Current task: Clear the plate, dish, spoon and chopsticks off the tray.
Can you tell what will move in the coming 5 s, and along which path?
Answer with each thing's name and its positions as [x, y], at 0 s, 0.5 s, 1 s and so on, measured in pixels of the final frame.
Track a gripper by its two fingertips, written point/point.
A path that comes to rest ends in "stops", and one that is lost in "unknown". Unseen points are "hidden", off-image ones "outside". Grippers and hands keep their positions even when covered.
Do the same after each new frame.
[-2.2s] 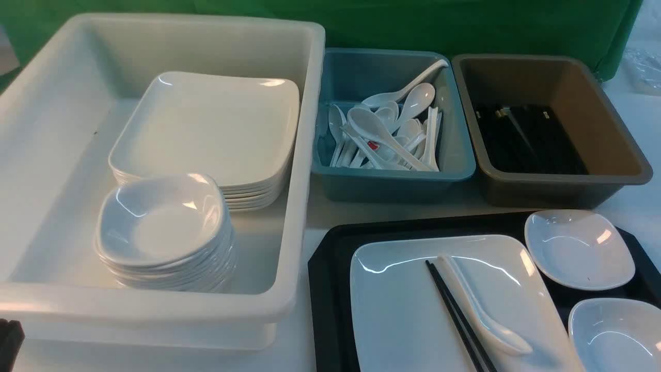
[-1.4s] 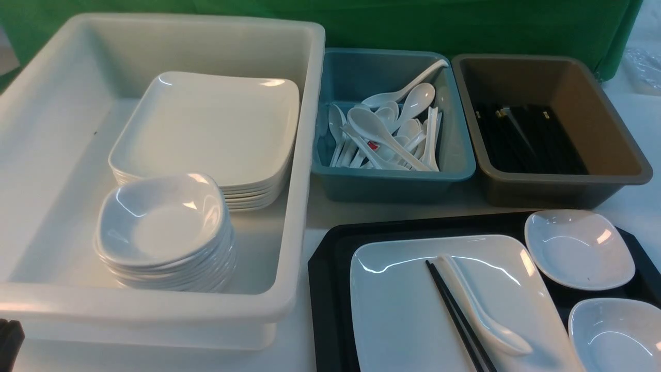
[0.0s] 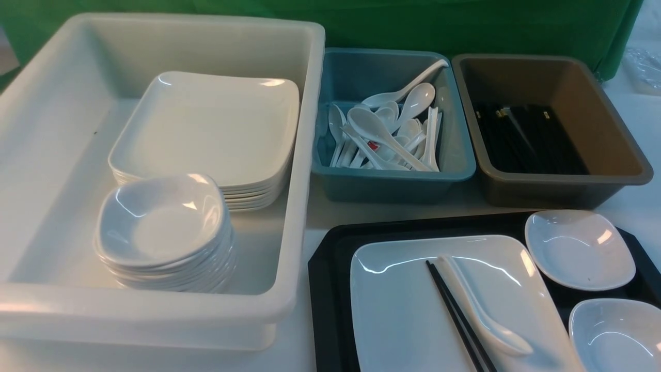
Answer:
white soup spoon: [485, 312] [485, 312] [485, 312] [485, 312] [485, 312] [485, 312] [465, 196] [432, 109] [399, 123] [391, 146] hidden
robot's left gripper: outside [10, 147]/[13, 146] [149, 215]/[149, 215] [329, 307]/[329, 307] [354, 316]/[354, 316] [358, 311]/[358, 311] [362, 302]/[362, 302] [374, 89]/[374, 89] [337, 62]/[337, 62] [297, 175]/[297, 175] [356, 302]/[356, 302]
robot's right gripper: outside outside [559, 265]/[567, 260] [483, 272]/[505, 262] [446, 283]/[473, 271] [448, 283]/[460, 278] [452, 236]/[461, 231] [402, 40]/[413, 38] [382, 70]/[419, 63] [451, 243]/[490, 224] [453, 346]/[495, 323]

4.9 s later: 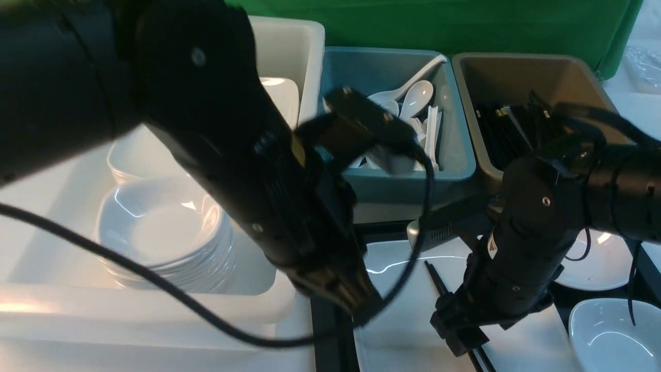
pair of black chopsticks: [463, 320] [465, 315] [470, 305] [546, 72] [537, 76] [531, 103] [524, 129] [522, 139] stops
robot's left gripper: [351, 286]/[351, 286] [361, 299]/[361, 299] [362, 291]/[362, 291] [472, 30]/[472, 30] [460, 79]/[460, 79] [422, 170]/[422, 170] [410, 197]/[410, 197] [373, 216]/[373, 216] [358, 231]/[375, 243] [356, 243]/[388, 268] [363, 255]/[388, 274]
robot's right gripper: [454, 343]/[497, 320] [460, 359]/[485, 345] [462, 317]/[473, 311] [532, 40]/[543, 40] [526, 74]/[536, 75] [545, 115]/[570, 113] outside outside [635, 356]/[637, 355] [636, 346]/[637, 344] [636, 339]/[637, 337]

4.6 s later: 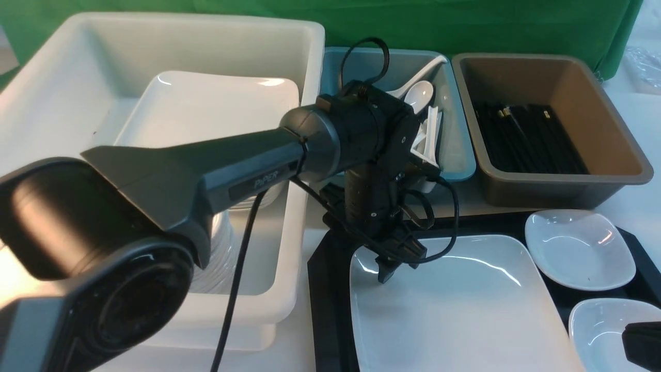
small white dish: [623, 339] [623, 339] [624, 340] [624, 340] [624, 340] [624, 340] [624, 340] [624, 340] [625, 339] [626, 338] [565, 234]
robot's left gripper: [356, 247]/[388, 272] [366, 258]/[386, 272] [363, 260]/[380, 272] [375, 235]/[384, 241] [377, 235]/[385, 241] [356, 231]/[369, 242] [367, 156]/[375, 162] [354, 118]/[354, 118] [314, 214]/[314, 214] [328, 234]/[328, 234] [308, 194]/[308, 194]
robot's right gripper: [636, 341]/[637, 339] [636, 339]/[638, 337] [636, 339]/[637, 337] [636, 335]/[638, 333] [637, 326]/[639, 324] [653, 317]/[656, 315] outside outside/[646, 363] outside outside [617, 296]/[623, 293]

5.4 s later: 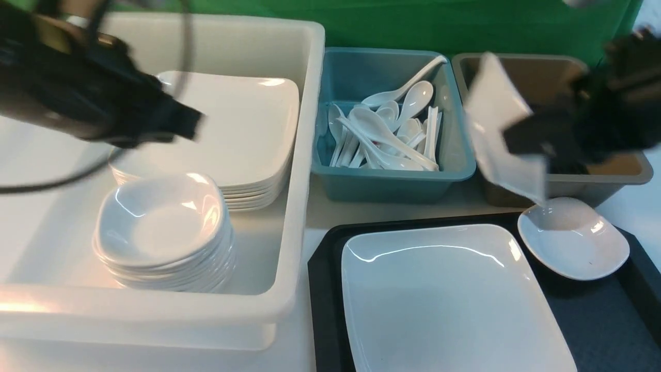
small white dish: [504, 129] [347, 168] [189, 207] [158, 215] stops
small white dish: [573, 239] [573, 239] [573, 239] [573, 239] [573, 239] [573, 239] [574, 239] [573, 191] [571, 131] [359, 154] [148, 178]
robot's left gripper: [168, 125]/[169, 125] outside outside [16, 49]/[17, 49] [214, 143]/[214, 143] [298, 207]/[298, 207] [291, 207]/[292, 207] [306, 180]/[306, 180] [301, 81]/[301, 81] outside outside
robot's right gripper: [507, 135]/[513, 132] [180, 143]/[185, 138] [132, 227]/[151, 198] [303, 125]/[318, 105] [608, 220]/[634, 212] [562, 273]/[596, 254] [546, 282]/[576, 263] [563, 261]/[573, 254] [562, 133]/[567, 131] [227, 138]/[231, 133] [139, 211]/[143, 202]

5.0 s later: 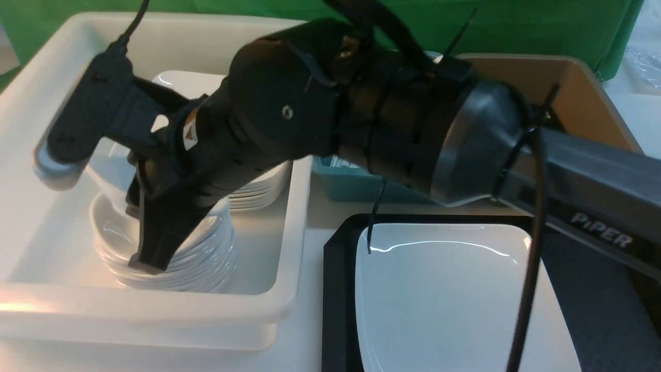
large white square plate: [461, 305] [461, 305] [461, 305] [461, 305] [477, 309] [504, 315] [532, 321] [537, 322] stops
small white dish: [148, 178] [153, 208] stops
robot's left gripper: outside outside [232, 145]/[232, 145] [337, 265]/[337, 266] [342, 259]/[342, 259] [343, 261]/[343, 261] [362, 240]/[362, 241] [435, 186]/[436, 186] [435, 219]/[445, 225] [426, 253]/[467, 272] [434, 268]/[458, 279]
robot's right gripper: [139, 211]/[143, 202] [187, 227]/[211, 177] [577, 152]/[579, 151] [575, 359]/[613, 365] [566, 366]/[582, 370] [630, 368]/[645, 370] outside outside outside outside outside

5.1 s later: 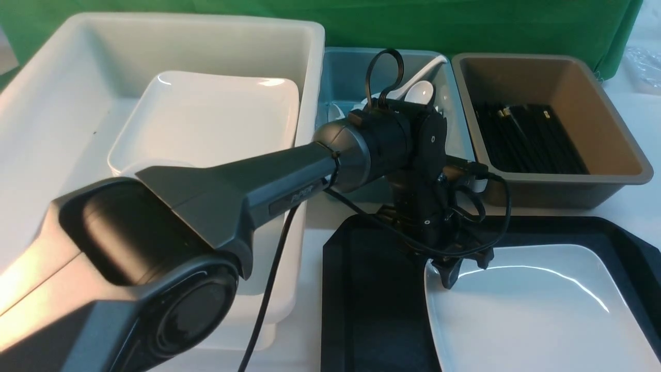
large white square plate: [538, 323] [544, 321] [541, 300] [529, 281] [517, 249] [509, 207] [403, 69] [295, 23] [186, 0] [178, 56] [195, 91]
robot's left gripper: [436, 269]/[455, 279] [445, 266]/[457, 272] [463, 215]/[466, 216] [466, 183]/[469, 183] [474, 145]/[476, 146] [446, 103]/[448, 104] outside outside outside [73, 50]/[74, 48] [103, 95]/[104, 93]
robot's right gripper: outside outside outside outside outside outside outside outside [656, 203]/[658, 202] [659, 189]/[660, 188] [659, 186]/[660, 186]

